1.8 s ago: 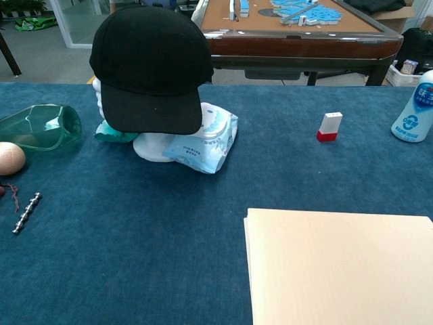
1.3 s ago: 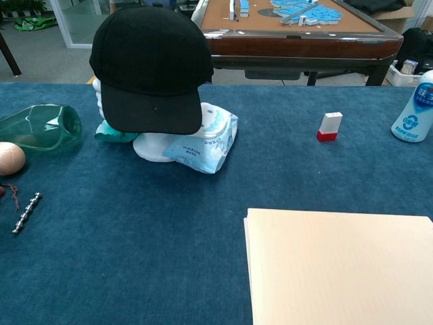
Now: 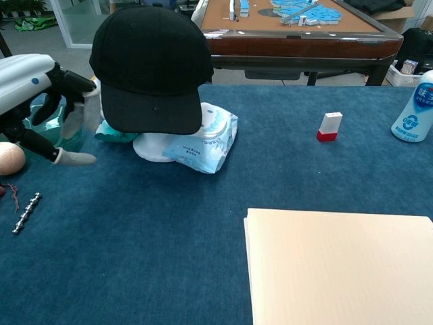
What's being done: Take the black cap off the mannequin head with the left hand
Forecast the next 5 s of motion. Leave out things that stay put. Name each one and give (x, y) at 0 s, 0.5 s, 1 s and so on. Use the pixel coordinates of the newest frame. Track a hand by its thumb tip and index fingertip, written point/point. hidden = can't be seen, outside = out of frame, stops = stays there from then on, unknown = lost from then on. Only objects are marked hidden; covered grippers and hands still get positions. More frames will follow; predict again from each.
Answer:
black baseball cap: (152, 69) (152, 69) (152, 69) (152, 69) (152, 69) (152, 67) (152, 62) (152, 59) (152, 52) (152, 44) (151, 36)
left robot hand: (95, 160)/(92, 129) (118, 150)/(113, 122) (132, 142)/(127, 116) (137, 140)/(132, 115) (140, 141)/(135, 115) (142, 135)/(136, 109) (140, 117)/(138, 81) (139, 111)/(142, 68) (133, 98)/(137, 69) (126, 80)/(128, 67) (121, 53)/(119, 42)

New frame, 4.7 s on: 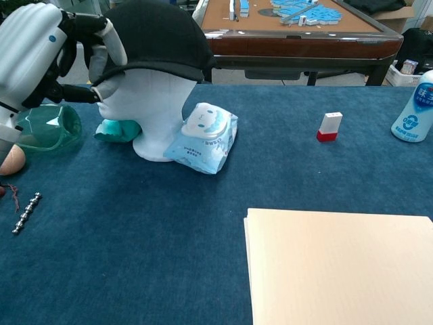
black baseball cap: (152, 41) (150, 32) (148, 25) (147, 18) (145, 14) (144, 12) (144, 10) (142, 8) (124, 10) (80, 21) (44, 46)
left robot hand: (124, 73)/(123, 64) (120, 40)/(116, 28) (122, 10)/(117, 0) (129, 0)/(122, 0) (121, 0)/(115, 0) (116, 0)/(112, 0) outside outside outside outside outside

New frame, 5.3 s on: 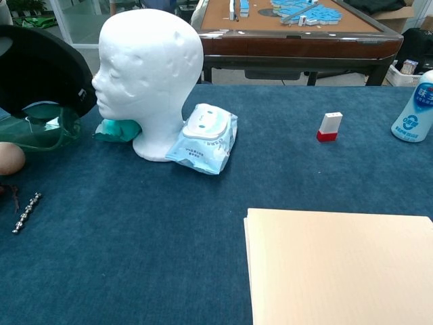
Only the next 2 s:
black baseball cap: (36, 73) (29, 94) (30, 117) (32, 142) (32, 147)
left robot hand: (11, 40)/(9, 26) (5, 87)/(6, 75) (5, 145)/(20, 123) (0, 169)/(21, 125) outside

